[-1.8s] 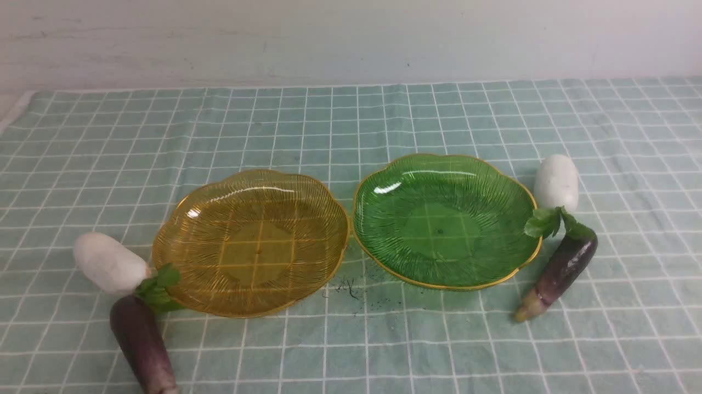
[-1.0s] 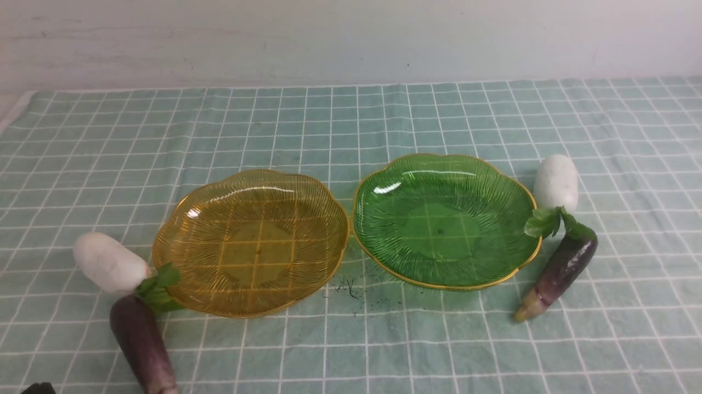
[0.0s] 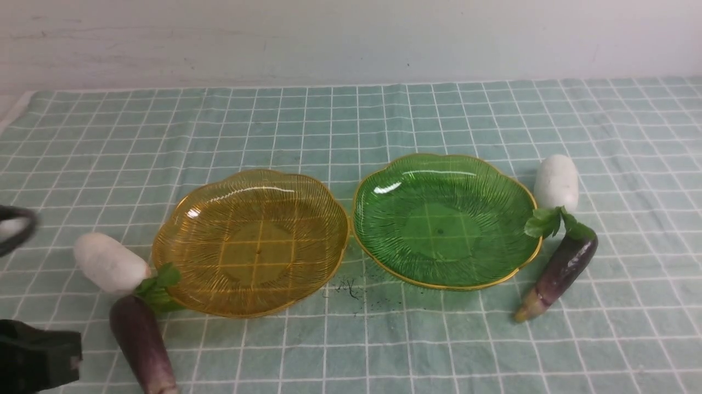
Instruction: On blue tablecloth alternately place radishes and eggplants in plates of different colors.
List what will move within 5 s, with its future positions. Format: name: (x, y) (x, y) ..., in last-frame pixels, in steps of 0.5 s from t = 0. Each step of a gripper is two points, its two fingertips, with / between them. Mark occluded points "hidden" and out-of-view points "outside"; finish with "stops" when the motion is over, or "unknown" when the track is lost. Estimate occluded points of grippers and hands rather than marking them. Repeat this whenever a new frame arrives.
purple eggplant: (144, 347) (144, 347) (144, 348) (136, 338) (146, 285) (197, 219) (228, 249) (261, 255) (254, 230) (248, 223) (245, 223)
purple eggplant: (560, 271) (560, 271) (560, 271) (560, 271) (560, 271) (565, 266) (589, 241) (418, 197) (314, 197) (295, 226) (293, 247)
white radish with green leaves: (556, 197) (556, 197) (556, 197) (556, 197) (556, 197) (558, 196) (566, 199) (593, 193) stops
robot's left gripper: (69, 341)/(69, 341) (126, 379)/(127, 378) (123, 368)/(172, 357) (137, 379)/(165, 373) (111, 266)/(142, 264) (199, 233)/(222, 236) (209, 244)/(238, 246) (180, 206)/(196, 206) (43, 254)/(43, 254) (49, 276)/(68, 269) (76, 269)/(125, 241)
robot's right gripper: outside outside (643, 295)/(643, 295) (603, 266)/(605, 266) (561, 264)/(599, 272) (536, 268)/(578, 281) (572, 252)/(602, 258) (404, 190)/(431, 190) (283, 197)/(308, 199) (287, 219)/(328, 221) (386, 86)/(407, 81)

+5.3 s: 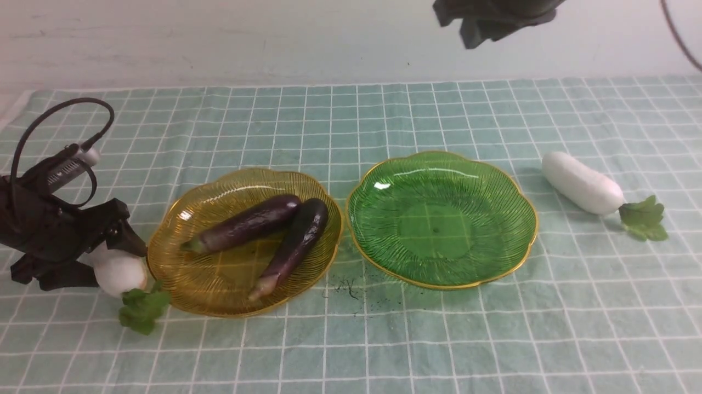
white radish with green leaves: (124, 277) (79, 213) (291, 151) (407, 205) (419, 218) (418, 220) (419, 221) (425, 220) stops
white radish with green leaves: (597, 192) (597, 192) (597, 192) (602, 195) (584, 203) (521, 211) (470, 217) stops
robot's left gripper: (101, 276)/(141, 251) (62, 203)/(98, 191) (372, 161)/(404, 162) (388, 202)/(423, 202) (367, 159)/(377, 159) (291, 71)/(291, 71) (167, 251)/(167, 251) (113, 259)/(113, 259) (125, 247)/(125, 247) (84, 266)/(84, 266) (67, 294)/(67, 294)
robot's right gripper: (474, 38)/(495, 31) (664, 55)/(689, 54) (589, 159)/(633, 156) (563, 195)/(601, 189) (560, 112)/(596, 118) (463, 168)/(496, 174) (498, 139)/(538, 140) outside outside outside outside

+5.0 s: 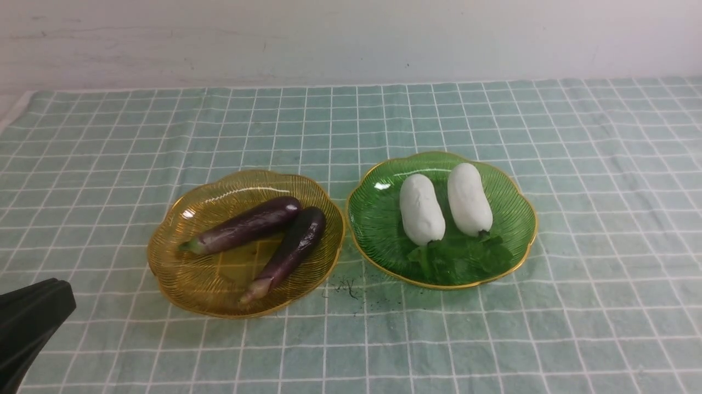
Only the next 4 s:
robot's left gripper: (67, 294)/(67, 294) (42, 315)/(42, 315) outside stops

